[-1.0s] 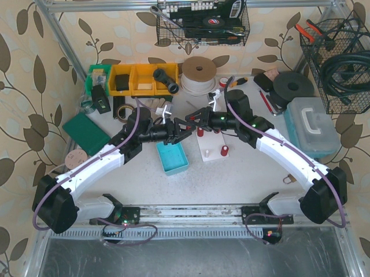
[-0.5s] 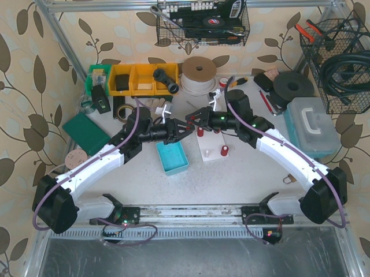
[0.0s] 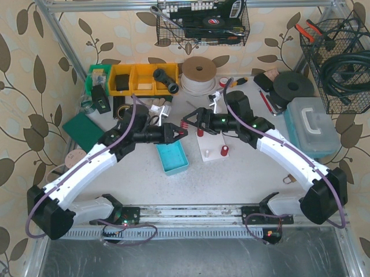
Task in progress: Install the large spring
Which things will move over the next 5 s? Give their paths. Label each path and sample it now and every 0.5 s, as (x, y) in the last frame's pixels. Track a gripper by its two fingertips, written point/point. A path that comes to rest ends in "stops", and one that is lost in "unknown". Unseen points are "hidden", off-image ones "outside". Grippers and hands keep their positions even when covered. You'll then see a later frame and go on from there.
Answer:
large red spring: (183, 127) (182, 152) (183, 152) (184, 153) (185, 154) (185, 154) (193, 147) (205, 141) hidden hidden hidden
robot's left gripper: (183, 134)/(187, 134) (178, 156)/(183, 160) (179, 155)/(184, 160) (179, 155)/(184, 160) (179, 156)/(185, 161) (180, 156)/(185, 161) (173, 148)/(187, 158) (158, 147)/(175, 151) (147, 147)/(167, 148) stops
robot's right gripper: (184, 119)/(195, 125) (191, 134)/(200, 138) (189, 141)/(197, 146) (183, 147)/(190, 151) (183, 147)/(188, 150) (183, 150)/(186, 151) (187, 146)/(190, 147) (209, 139)/(215, 137) (208, 144)/(214, 142) (203, 146)/(209, 144) (205, 149)/(210, 147)

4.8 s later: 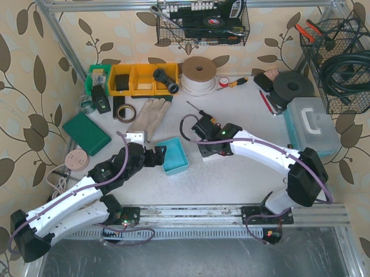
robot's left gripper: (145, 148)/(165, 147) (145, 148)/(165, 147) (145, 148)/(165, 147) (145, 147)/(165, 147) (145, 148)/(164, 147) (138, 146)/(157, 144) (102, 134)/(127, 128) (88, 142)/(109, 135) (100, 135)/(121, 132) (104, 134)/(125, 132) (104, 134)/(125, 132)
robot's right gripper: (205, 148)/(211, 146) (205, 149)/(210, 147) (202, 150)/(208, 148) (202, 150)/(207, 149) (198, 150)/(209, 147) (220, 131)/(244, 129) (258, 133)/(282, 138) (256, 131)/(279, 134) (248, 129)/(271, 129) (248, 124)/(270, 123) (248, 125)/(270, 124)

